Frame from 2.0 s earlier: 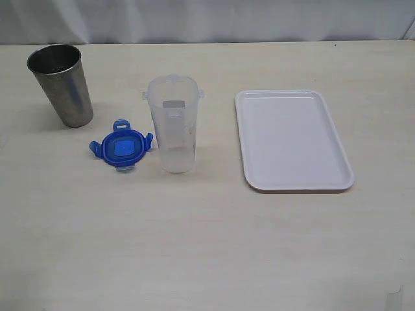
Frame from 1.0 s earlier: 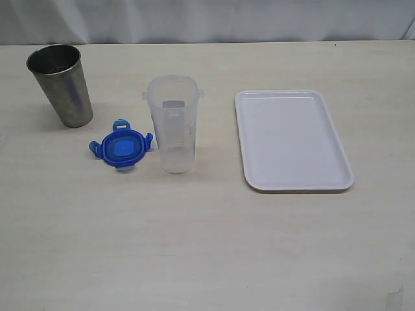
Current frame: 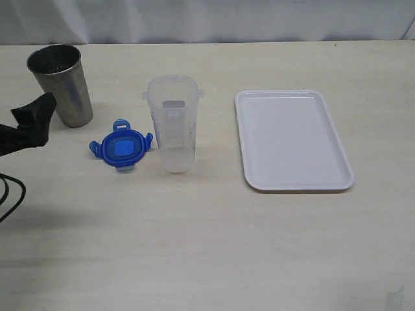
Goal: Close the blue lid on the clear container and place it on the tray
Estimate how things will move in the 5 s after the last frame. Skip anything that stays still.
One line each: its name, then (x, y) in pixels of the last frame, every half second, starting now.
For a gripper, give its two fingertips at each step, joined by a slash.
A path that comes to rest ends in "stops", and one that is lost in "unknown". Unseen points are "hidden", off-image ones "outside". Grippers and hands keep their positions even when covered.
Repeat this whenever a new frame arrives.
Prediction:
stainless steel cup: (62, 86) (62, 86) (62, 86) (62, 86) (62, 86) (62, 86) (74, 84) (94, 80) (111, 59) (125, 53) (128, 49)
black robot gripper: (53, 95)/(0, 97) (77, 99)/(24, 98) (88, 82)/(38, 79) (90, 70)/(41, 67) (92, 71)/(42, 66) (93, 72)/(44, 66) (104, 74)/(57, 64) (122, 76)/(78, 61) (140, 56)/(95, 40) (155, 54)/(111, 33) (159, 51)/(114, 28)

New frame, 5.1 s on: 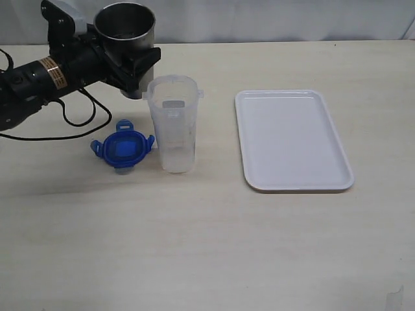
stainless steel cup: (128, 49) (132, 43) (135, 43) (139, 44) (141, 43) (143, 40) (144, 41) (145, 43) (145, 45) stops
black robot gripper: (159, 51)/(113, 27) (163, 49)/(118, 21) (165, 60)/(124, 19) (165, 67)/(132, 17) (166, 67)/(135, 14) (166, 68)/(139, 11) (164, 71)/(143, 10) (162, 73)/(146, 10) (160, 75)/(147, 11) stops

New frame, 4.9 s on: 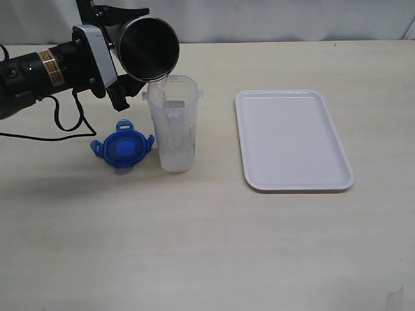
stainless steel cup: (145, 48) (145, 44) (132, 37) (79, 31) (56, 51) (64, 69) stops
black robot gripper: (157, 77)/(149, 11) (160, 75)/(148, 9) (155, 59)/(128, 8) (110, 20)/(63, 11) (82, 39)/(36, 33) (89, 58)/(43, 51) (90, 60)/(43, 54) (95, 58)/(41, 54) (91, 66)/(41, 64) (88, 87)/(40, 84) (58, 89)/(21, 91)

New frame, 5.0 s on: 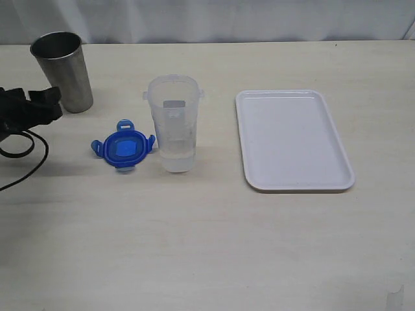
blue clip lid: (124, 147) (124, 147) (124, 147) (124, 147) (124, 147) (124, 147) (124, 147) (124, 146) (117, 152) (109, 162) (100, 171)
black robot gripper: (58, 89)/(21, 91) (71, 135)/(74, 119) (88, 135)/(82, 119) outside (65, 140)/(73, 116) (102, 150)/(112, 133) (107, 150)/(119, 134) (113, 149)/(125, 135) (110, 153)/(124, 139) (98, 163)/(113, 147) (87, 172)/(102, 155)

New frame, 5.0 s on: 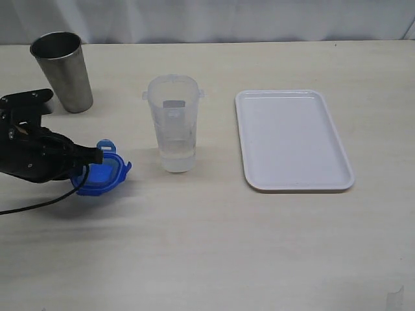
blue clip lid: (100, 171) (107, 192) (107, 192) (107, 192) (107, 192) (109, 192) (109, 192) (109, 192) (109, 192) (106, 194) (103, 189)
black robot gripper: (87, 172)/(102, 155) (86, 187)/(103, 171) (86, 187)/(102, 172) (86, 187)/(102, 172) (85, 191)/(100, 176) (89, 191)/(105, 177) (89, 193)/(104, 180) (88, 194)/(102, 183) (91, 193)/(105, 183) (94, 191)/(104, 182) (93, 187)/(102, 181)

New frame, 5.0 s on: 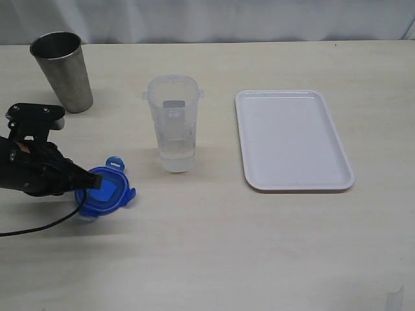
blue clip lid: (103, 189) (80, 119) (82, 54) (111, 39) (146, 37) (157, 38) (168, 39) (178, 40) (168, 47) (179, 47) (185, 50)
black robot gripper: (93, 187)/(102, 181) (64, 109)/(76, 137) (60, 41)/(71, 85) (94, 28)/(104, 81) (130, 20)/(131, 80) (146, 23)/(141, 67) (162, 27)/(151, 54) (174, 28)/(161, 47) (158, 30)/(152, 52) (169, 30)/(163, 53) (174, 32)/(168, 56)

